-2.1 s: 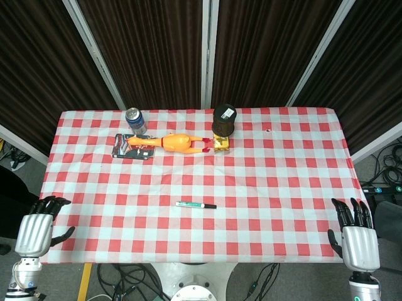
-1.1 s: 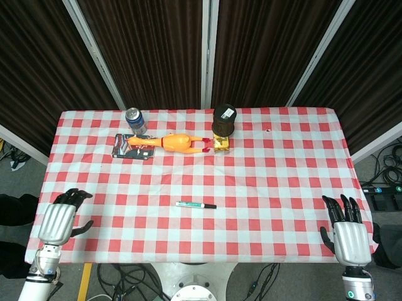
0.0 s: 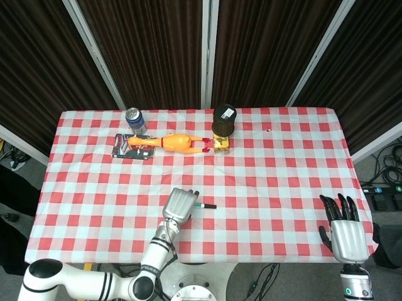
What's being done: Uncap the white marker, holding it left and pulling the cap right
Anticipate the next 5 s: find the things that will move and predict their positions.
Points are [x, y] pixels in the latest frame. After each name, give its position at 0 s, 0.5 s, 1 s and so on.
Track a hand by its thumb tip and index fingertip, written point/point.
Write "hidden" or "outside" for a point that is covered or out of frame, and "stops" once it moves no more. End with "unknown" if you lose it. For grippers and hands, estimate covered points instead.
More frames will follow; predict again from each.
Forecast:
white marker with green label: [191, 204] [191, 204] [191, 204] [191, 204] [190, 203] [191, 203] [195, 201] [203, 195] [208, 188] stops
black marker cap: [210, 206] [210, 206] [210, 206] [210, 206] [210, 203] [210, 201] [216, 199] [224, 195] [229, 188] stops
left robot hand: [192, 209]/[198, 193] [188, 207]/[192, 193] [186, 206]/[190, 197] [186, 206]/[189, 200] [185, 205]/[188, 200] [185, 205]/[187, 200] [189, 204]/[192, 197] [195, 199]/[199, 190] [200, 191]/[204, 182] stops
right robot hand: [321, 227]/[320, 196] [321, 225]/[321, 194] [322, 226]/[321, 195] [321, 226]/[321, 195] [322, 225]/[322, 195] [323, 225]/[323, 195] [319, 223]/[318, 193] [288, 206]/[283, 184] [252, 190]/[245, 175] [238, 187]/[231, 174] [231, 188]/[224, 177]

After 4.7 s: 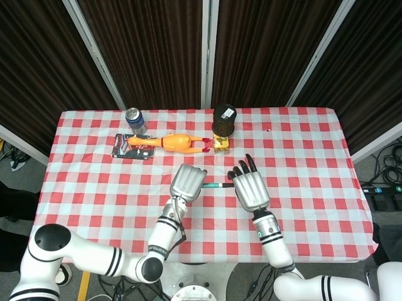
white marker with green label: [208, 185] [207, 187] [207, 188] [207, 188] [208, 188] [206, 187] [201, 186] [195, 186] [193, 186] [188, 186] [187, 193]
black marker cap: [229, 185] [229, 186] [229, 187] [229, 187] [229, 187] [232, 186] [238, 186] [244, 192] [244, 195] stops
left robot hand: [200, 189]/[204, 179] [199, 190]/[203, 181] [199, 191]/[203, 181] [199, 191]/[204, 182] [199, 191]/[204, 182] [197, 190]/[200, 181] [190, 190]/[194, 181] [185, 191]/[188, 181] [183, 191]/[186, 180] [179, 190]/[182, 180] [178, 196]/[183, 184]
right robot hand: [236, 187]/[229, 176] [228, 188]/[221, 178] [227, 188]/[220, 179] [226, 189]/[219, 180] [227, 189]/[220, 180] [230, 188]/[224, 180] [235, 189]/[230, 180] [241, 194]/[237, 184] [244, 196]/[238, 182] [261, 194]/[255, 172] [299, 204]/[298, 176]

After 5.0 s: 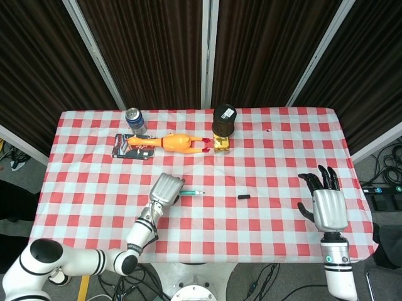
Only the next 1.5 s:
white marker with green label: [187, 193] [186, 184] stops
left robot hand: [178, 196]/[183, 184] [177, 201]/[185, 177] [120, 212]/[121, 189] [75, 221]/[70, 199]
right robot hand: [299, 204]/[298, 176] [297, 205]/[296, 177] [314, 220]/[315, 189] [327, 231]/[330, 199]

